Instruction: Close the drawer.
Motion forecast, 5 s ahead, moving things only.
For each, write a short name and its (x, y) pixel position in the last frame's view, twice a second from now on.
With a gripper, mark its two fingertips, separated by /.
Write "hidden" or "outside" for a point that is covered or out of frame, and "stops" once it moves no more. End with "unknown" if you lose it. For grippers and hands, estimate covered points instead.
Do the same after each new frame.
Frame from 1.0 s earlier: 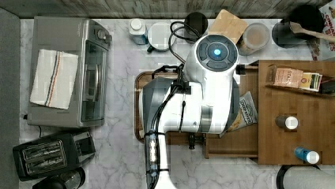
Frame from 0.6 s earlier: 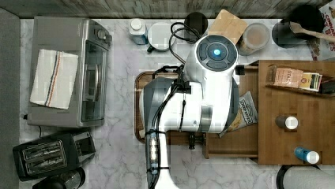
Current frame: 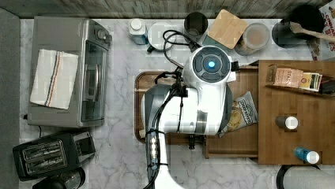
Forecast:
wooden drawer with black handle: (231, 111) (231, 111) (231, 111) (231, 111) (231, 111) (233, 111) (234, 111) (239, 111) (251, 111) (275, 112) (282, 112)
gray bag of potato chips: (234, 114) (234, 114) (234, 114) (234, 114) (234, 114) (236, 114) (238, 115) (242, 115) (254, 115) hidden hidden
gripper: (194, 85)/(190, 82) (183, 84)/(178, 82) (174, 92)/(170, 92) (175, 98)/(171, 98) (174, 100)/(170, 100) (178, 111)/(174, 111) (185, 110)/(181, 110) (194, 111)/(190, 111) (209, 109)/(205, 109) (233, 109)/(229, 109) (241, 109)/(237, 109)

